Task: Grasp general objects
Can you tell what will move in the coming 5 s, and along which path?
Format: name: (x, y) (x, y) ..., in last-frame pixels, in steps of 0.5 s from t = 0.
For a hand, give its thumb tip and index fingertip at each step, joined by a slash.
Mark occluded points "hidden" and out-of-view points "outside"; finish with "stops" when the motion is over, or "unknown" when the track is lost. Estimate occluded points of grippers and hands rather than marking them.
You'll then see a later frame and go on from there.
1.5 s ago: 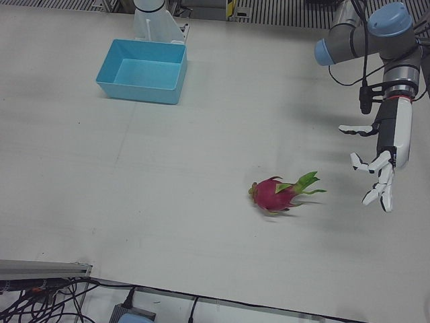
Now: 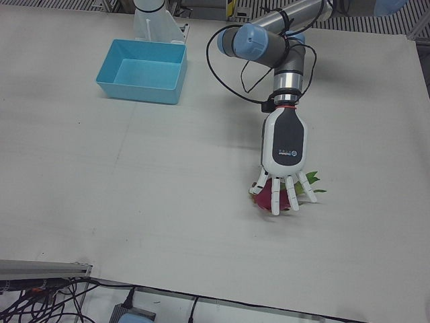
pink dragon fruit with green leaves: (279, 194) (279, 194) (279, 194) (280, 194) (280, 193) (281, 193) (284, 192) (288, 189) (272, 181) (237, 168) (205, 136)
five-fingered robot hand: (271, 160)/(252, 193) (270, 162)/(253, 195) (268, 176)/(255, 209) (269, 181)/(257, 215) (270, 182)/(259, 215) (272, 183)/(260, 216) (273, 183)/(263, 212) (275, 184)/(268, 206) (261, 177)/(250, 194) (231, 164)/(212, 177) (203, 134)/(180, 142)

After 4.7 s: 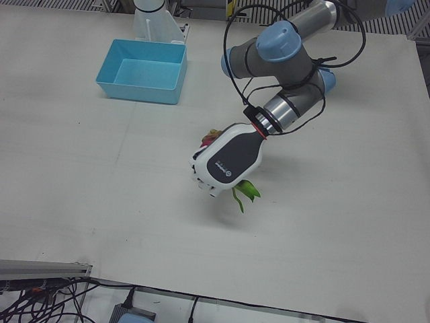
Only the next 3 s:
pink dragon fruit with green leaves: (225, 163) (195, 121) (164, 80) (134, 39) (138, 31) (148, 46) (160, 66)
five-fingered robot hand: (220, 159)/(198, 171) (194, 121)/(171, 126) (167, 82)/(143, 82) (140, 43)/(115, 37) (145, 38)/(121, 31) (147, 42)/(118, 30) (149, 48)/(111, 31)

